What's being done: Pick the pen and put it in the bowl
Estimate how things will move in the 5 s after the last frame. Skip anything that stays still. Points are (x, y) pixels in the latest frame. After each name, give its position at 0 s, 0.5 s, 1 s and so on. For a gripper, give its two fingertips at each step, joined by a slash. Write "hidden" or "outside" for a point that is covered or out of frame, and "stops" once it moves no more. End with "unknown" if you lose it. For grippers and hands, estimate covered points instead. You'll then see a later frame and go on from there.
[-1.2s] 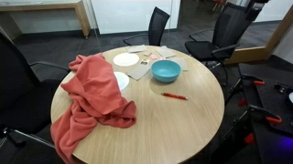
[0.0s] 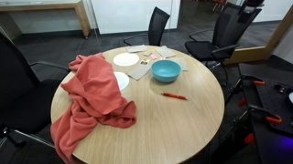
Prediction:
gripper: (239, 15)/(240, 22) (219, 29)/(220, 38) (210, 42)/(209, 53) (209, 43)/(209, 54) (199, 58)/(198, 70) (184, 71)/(183, 84) (179, 77)/(177, 90) (179, 82)/(178, 96) (178, 85)/(176, 98) (175, 88)/(174, 100) (171, 93)/(171, 98)

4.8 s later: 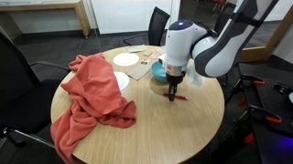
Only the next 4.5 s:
red pen: (175, 96) (174, 91) (173, 87) (172, 81) (177, 56) (177, 49) (170, 55) (167, 61) (164, 66) (162, 71)
gripper: (173, 91)/(172, 100) (170, 94)/(170, 96) (167, 95)/(166, 97) (167, 78)/(166, 80) (173, 53)/(172, 55) (175, 46)/(173, 46) (169, 51)/(167, 52) (165, 59)/(163, 59) (166, 57)/(159, 60) (168, 56)/(157, 60)

